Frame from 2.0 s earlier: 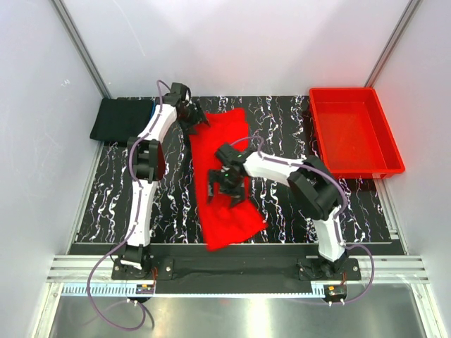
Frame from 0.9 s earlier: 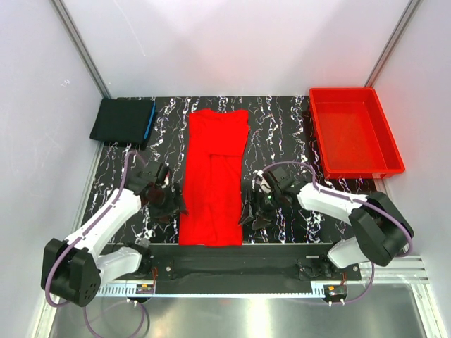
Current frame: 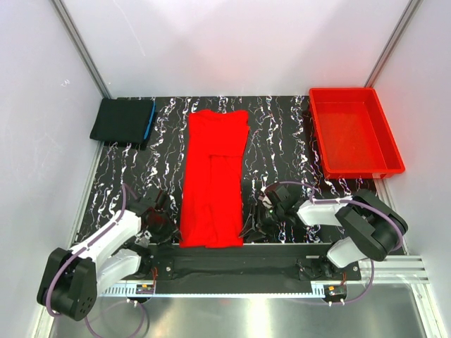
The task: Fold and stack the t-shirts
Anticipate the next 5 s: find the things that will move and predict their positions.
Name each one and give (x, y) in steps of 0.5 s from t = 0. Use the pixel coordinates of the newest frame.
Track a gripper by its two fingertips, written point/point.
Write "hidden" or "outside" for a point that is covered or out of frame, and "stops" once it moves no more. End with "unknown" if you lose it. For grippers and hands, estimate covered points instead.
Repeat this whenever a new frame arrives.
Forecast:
red t-shirt: (214, 177) (213, 178) (213, 180) (213, 177) (213, 171) (215, 161) (215, 155) stops
robot's left gripper: (174, 246)/(181, 240) (177, 244)/(180, 242) (177, 244)/(180, 242) (178, 243)/(178, 243) (175, 227)/(175, 227) (183, 172)/(183, 172) (183, 159)/(183, 159) (172, 150)/(185, 147) (173, 198)/(187, 194) (176, 193)/(190, 188) (179, 189)/(186, 187)
robot's right gripper: (240, 236)/(246, 240) (238, 236)/(245, 240) (236, 238)/(242, 242) (239, 243)/(239, 243) (240, 232)/(240, 232) (239, 175)/(239, 175) (240, 164)/(240, 164) (244, 155)/(251, 159) (240, 189)/(253, 195) (233, 191)/(243, 197) (236, 189)/(240, 191)

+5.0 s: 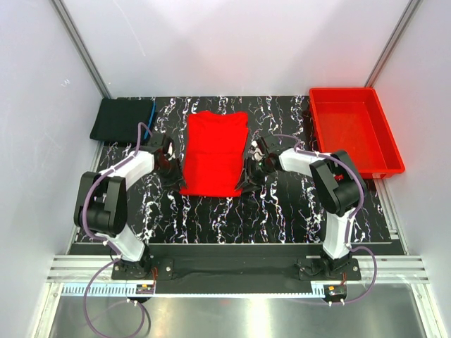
red t-shirt: (215, 154) (221, 167) (223, 178) (224, 180) (225, 173) (224, 167) stops
robot's left gripper: (179, 189)/(186, 187) (186, 205)/(186, 205) (190, 222)/(199, 219) (199, 194)/(200, 194) (202, 185)/(202, 185) (192, 181)/(202, 178) (185, 217)/(198, 212) (196, 217)/(205, 210) (200, 216)/(207, 210) (203, 212)/(203, 212) (198, 226)/(198, 226)
robot's right gripper: (236, 189)/(241, 191) (247, 209)/(247, 209) (256, 219)/(262, 221) (245, 189)/(248, 190) (246, 182)/(246, 182) (252, 173)/(259, 176) (259, 194)/(275, 200) (257, 199)/(265, 204) (256, 198)/(262, 203) (260, 202)/(260, 202) (262, 215)/(262, 215)

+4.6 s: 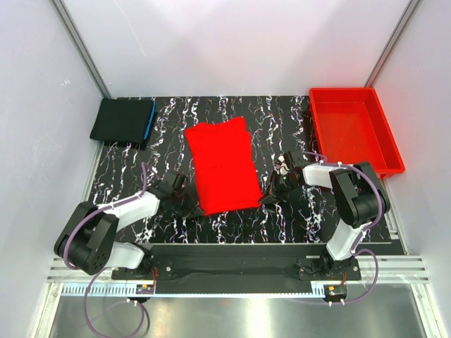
red t-shirt: (223, 167) (226, 168) (228, 168) (230, 160) (230, 160) (231, 162) (235, 173) (240, 171) (245, 166) (247, 167) (249, 168)
robot's left gripper: (203, 212)/(203, 212) (197, 228)/(197, 228) (199, 160)/(199, 160) (200, 136)/(209, 132) (192, 138)/(200, 135) (205, 164)/(207, 163) (208, 190)/(211, 190) (207, 156)/(213, 155) (202, 155)/(208, 153) (180, 166)/(194, 162) (151, 197)/(165, 187)
robot's right gripper: (260, 202)/(260, 202) (263, 218)/(263, 218) (256, 163)/(256, 163) (255, 136)/(263, 143) (263, 138)/(272, 144) (246, 166)/(246, 166) (255, 190)/(255, 190) (245, 156)/(245, 157) (264, 154)/(264, 154) (254, 152)/(270, 156) (221, 189)/(235, 172)

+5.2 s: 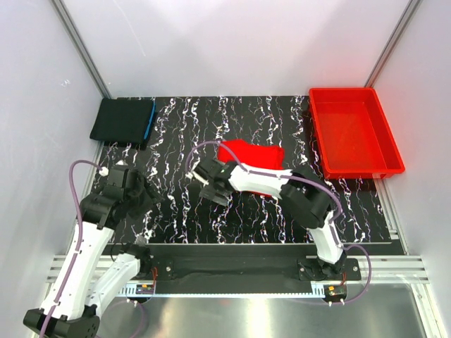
red t-shirt: (249, 168) (249, 168) (249, 169) (248, 170) (247, 171) (247, 172) (247, 172) (228, 167) (194, 157) (171, 136) (149, 117)
robot's left gripper: (149, 208)/(162, 198) (146, 210)/(159, 199) (158, 204)/(175, 189) (174, 172)/(181, 152) (208, 180)/(216, 160) (219, 173)/(225, 154) (223, 165)/(224, 161) (208, 153)/(208, 153) (175, 134)/(175, 134) (147, 97)/(147, 97) (135, 93)/(135, 93)
robot's right gripper: (226, 197)/(234, 177) (219, 184)/(225, 169) (224, 182)/(224, 182) (227, 176)/(228, 176) (230, 178)/(230, 178) (229, 179)/(230, 179) (230, 178)/(231, 177) (232, 188)/(251, 174) (247, 194)/(269, 183) (252, 195)/(274, 184) (251, 184)/(273, 175)

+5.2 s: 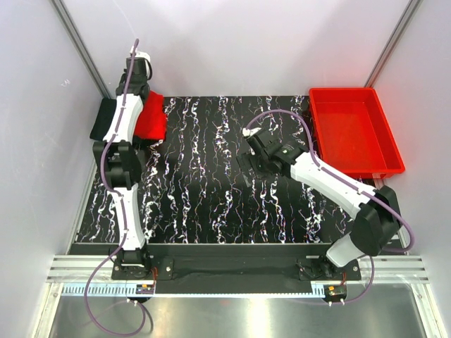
red t-shirt: (140, 115) (130, 112) (133, 114) (131, 114) (123, 112) (126, 115) (124, 115) stops
robot's left gripper: (129, 91)/(129, 91) (115, 88)/(115, 88) (114, 97)/(114, 97) (106, 99)/(106, 99) (99, 91)/(99, 91) (106, 98)/(106, 98) (97, 99)/(97, 99) (95, 98)/(105, 98) (117, 78)/(132, 77) (181, 143)/(196, 142) (171, 200)/(182, 196)
robot's right gripper: (249, 181)/(270, 172) (244, 177)/(266, 168) (241, 176)/(262, 167) (237, 171)/(258, 163) (239, 171)/(260, 162) (243, 169)/(264, 162) (244, 172)/(265, 166) (242, 173)/(263, 168) (244, 168)/(266, 163) (261, 183)/(282, 183) (273, 205)/(284, 213)

